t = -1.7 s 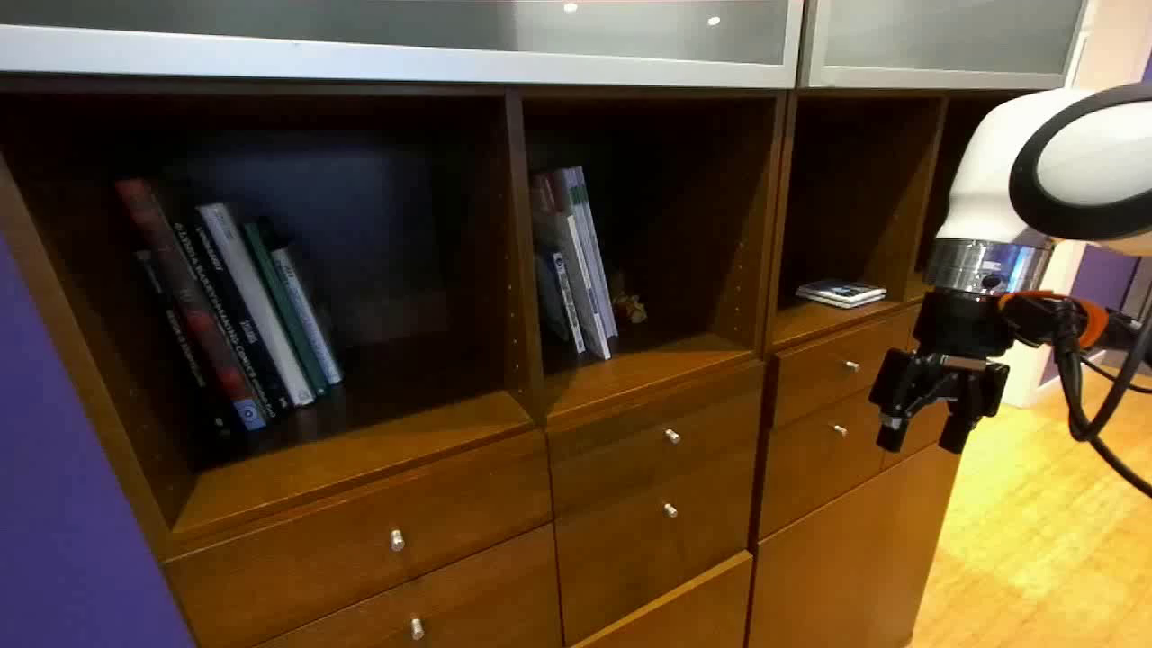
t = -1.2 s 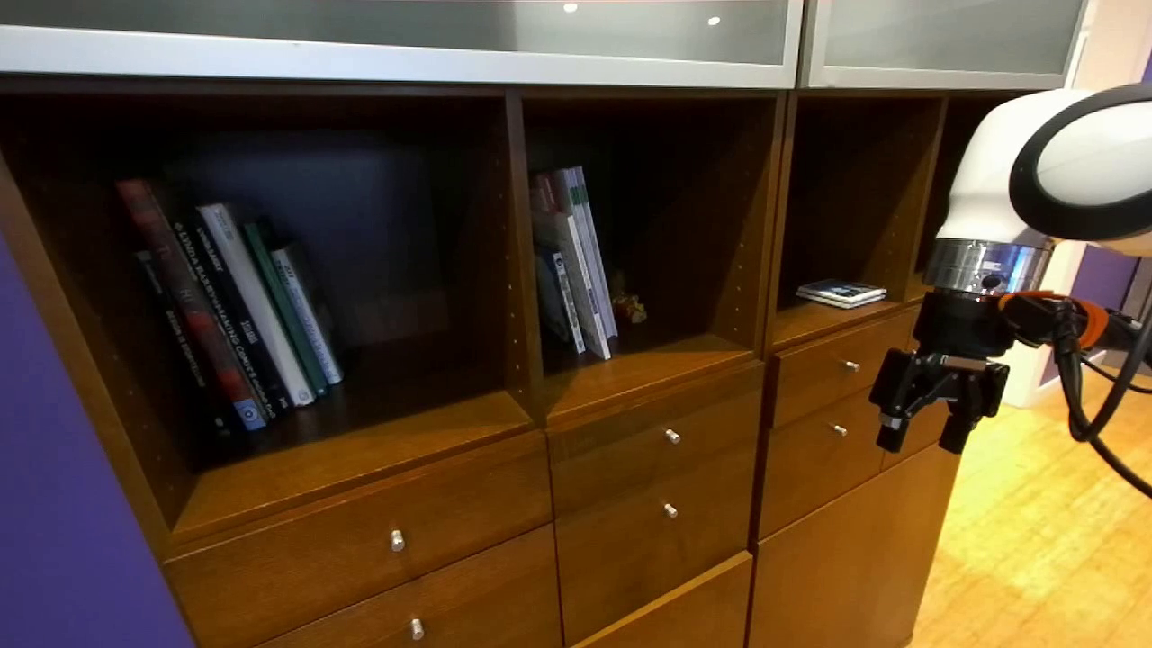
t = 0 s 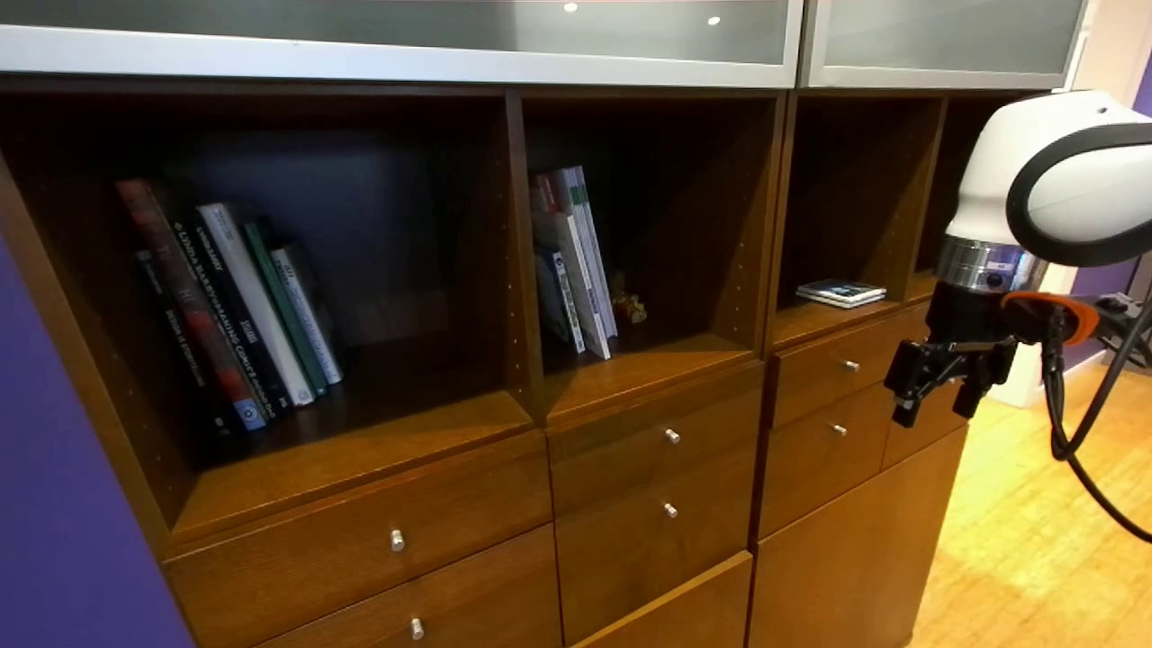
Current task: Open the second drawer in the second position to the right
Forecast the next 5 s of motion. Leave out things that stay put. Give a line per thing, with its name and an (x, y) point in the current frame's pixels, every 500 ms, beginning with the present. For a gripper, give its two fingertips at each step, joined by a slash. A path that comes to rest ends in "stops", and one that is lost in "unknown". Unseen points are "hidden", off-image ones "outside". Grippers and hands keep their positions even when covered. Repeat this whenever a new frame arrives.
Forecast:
wooden drawer with metal knob: (828, 454) (828, 454) (828, 454) (828, 454) (828, 454) (828, 454) (828, 454) (829, 454) (830, 455) (847, 466) (867, 480)
gripper: (961, 414)/(905, 423) (956, 403)/(904, 418) (916, 415)/(871, 432) (912, 413)/(867, 430) (897, 413)/(855, 429) (883, 421)/(847, 439) (864, 423)/(837, 439) (846, 432)/(836, 439) (844, 435)/(840, 438) (872, 448)/(868, 451) (934, 479)/(930, 482)

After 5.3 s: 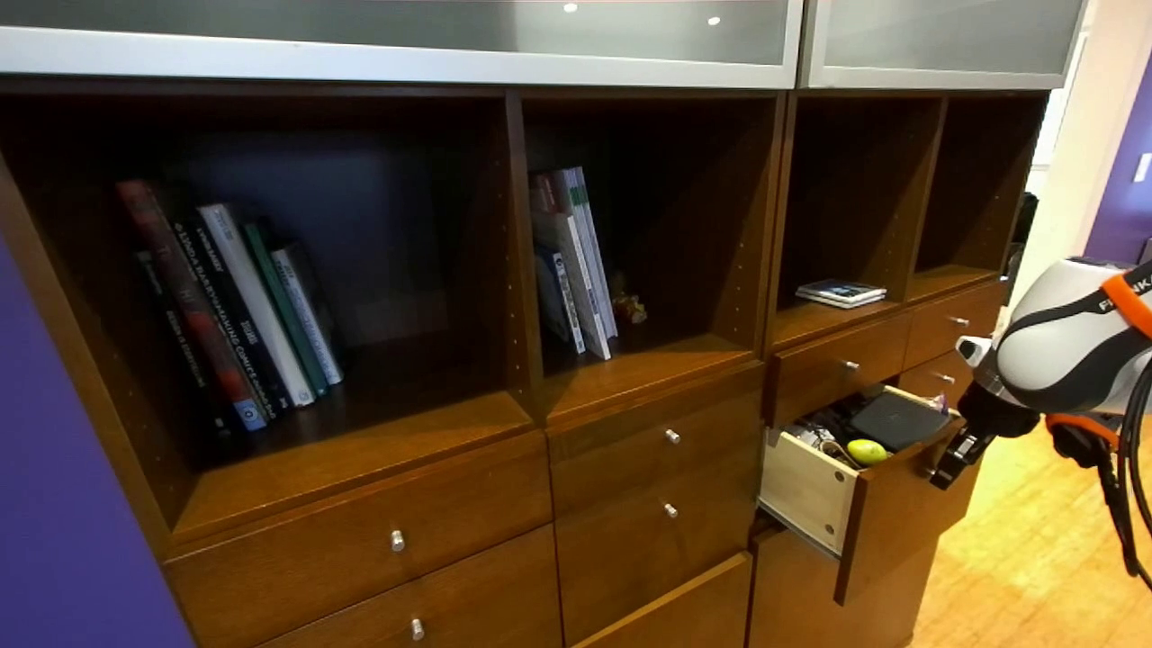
wooden drawer with metal knob: (875, 486) (877, 486) (877, 486) (877, 486) (877, 486) (877, 486) (877, 486) (880, 488) (894, 496) (902, 500) (909, 504)
gripper: (942, 481)/(938, 485) (991, 522)/(983, 540) (1051, 530)/(1039, 558) (1080, 474)/(1053, 498) (1018, 412)/(979, 430) (956, 407)/(917, 424) (925, 420)/(888, 436) (926, 441)/(891, 459) (957, 462)/(924, 481) (978, 474)/(945, 493) (977, 459)/(944, 479)

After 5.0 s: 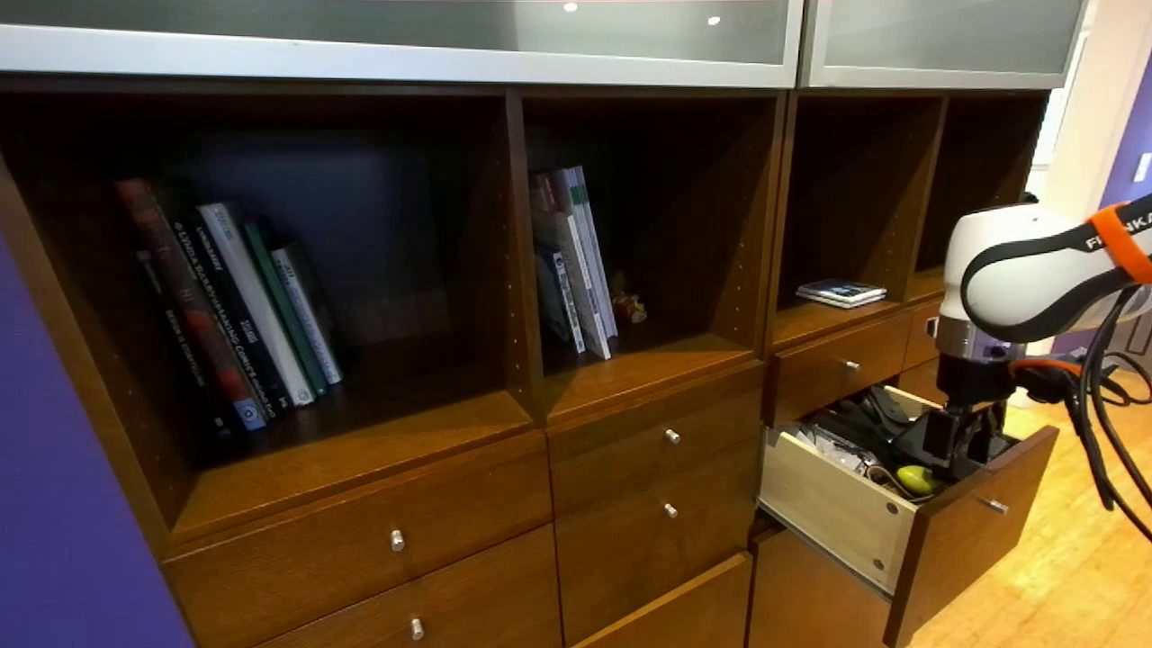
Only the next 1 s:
gripper: (977, 459)/(944, 479) (989, 392)/(955, 411) (1015, 308)/(982, 326)

